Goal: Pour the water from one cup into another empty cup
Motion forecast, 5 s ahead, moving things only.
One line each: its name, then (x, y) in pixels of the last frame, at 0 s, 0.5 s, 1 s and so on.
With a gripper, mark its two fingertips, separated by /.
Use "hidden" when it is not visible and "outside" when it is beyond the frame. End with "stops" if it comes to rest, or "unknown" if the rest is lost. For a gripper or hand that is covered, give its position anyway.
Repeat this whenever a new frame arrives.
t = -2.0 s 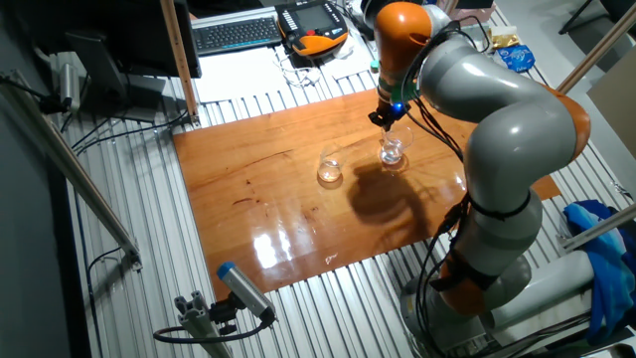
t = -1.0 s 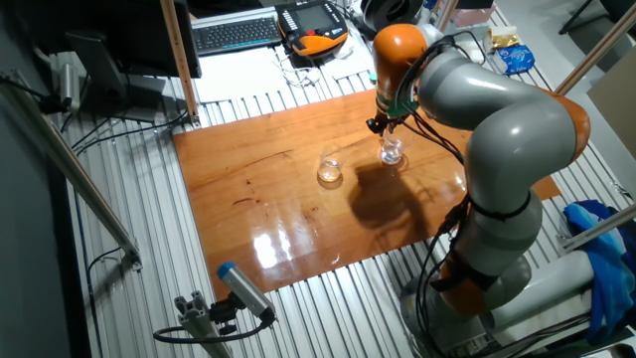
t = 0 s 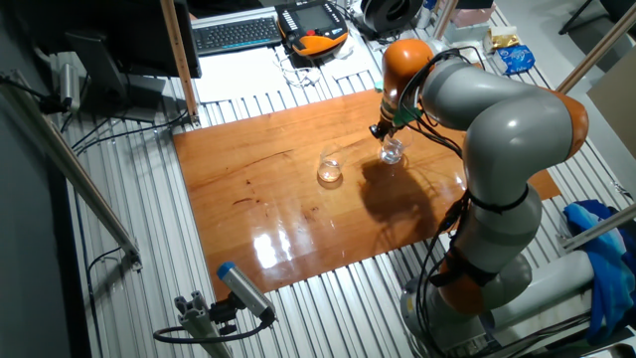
clear glass mug with handle: (395, 145) (395, 145) (393, 144) (393, 144) (393, 144) (393, 144) (392, 143) (391, 141) (387, 138) stops

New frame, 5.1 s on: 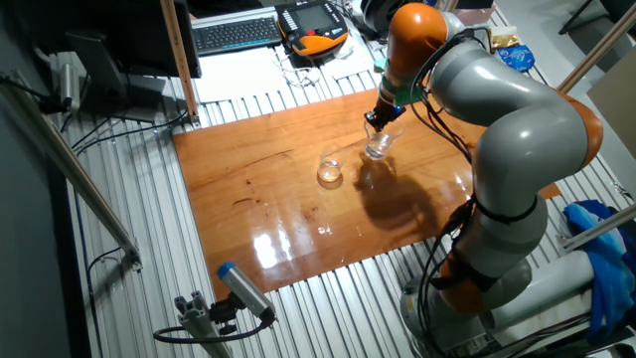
clear glass mug with handle: (382, 137) (380, 137) (379, 136) (378, 134) (365, 129) (354, 133) (350, 136) (350, 136) (349, 136) (340, 140) (331, 144)
gripper: (376, 129)/(377, 129) (375, 129)/(377, 129) (375, 129)/(377, 129) (373, 125)/(374, 125) (363, 119)/(364, 118) (351, 122)/(352, 122) (345, 126)/(347, 126) (346, 126)/(348, 125) (346, 126)/(348, 126) (337, 128)/(338, 127) (327, 132)/(329, 132)

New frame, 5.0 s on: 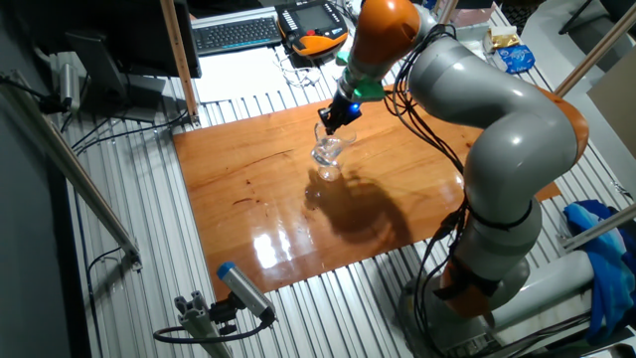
clear glass mug with handle: (331, 144) (325, 148) (318, 153) stops
gripper: (329, 132)/(330, 132) (320, 137)/(322, 137) (317, 138)/(318, 138) (314, 141)/(315, 141) (314, 141)/(315, 141) (314, 140)/(315, 141) (316, 139)/(318, 140) stops

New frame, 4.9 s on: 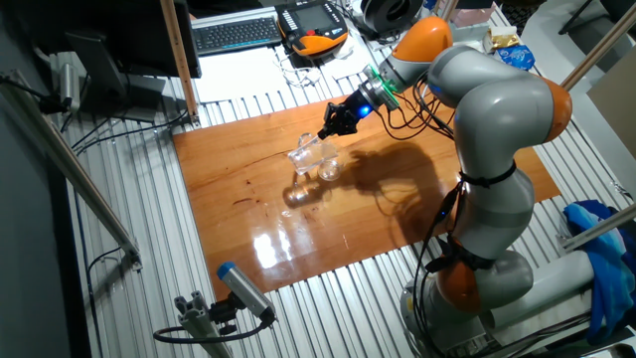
clear glass mug with handle: (313, 154) (314, 153) (314, 152) (317, 150) (326, 142) (342, 132) (357, 124) (368, 121) (372, 122) stops
gripper: (320, 136)/(321, 137) (320, 135)/(321, 136) (321, 134)/(322, 135) (322, 133)/(324, 133) (332, 125)/(333, 125) (345, 115)/(346, 115) (357, 111)/(358, 111) (369, 111)/(371, 110) (371, 113)/(372, 112) (369, 117)/(370, 116) (369, 121)/(370, 120)

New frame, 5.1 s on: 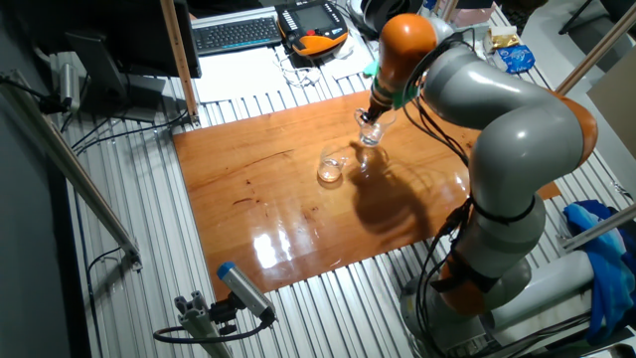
clear glass mug with handle: (374, 126) (374, 129) (370, 134) (368, 138) (366, 140) (365, 143) stops
gripper: (370, 122)/(371, 121) (369, 126)/(370, 125) (366, 129)/(367, 129) (363, 133)/(364, 132) stops

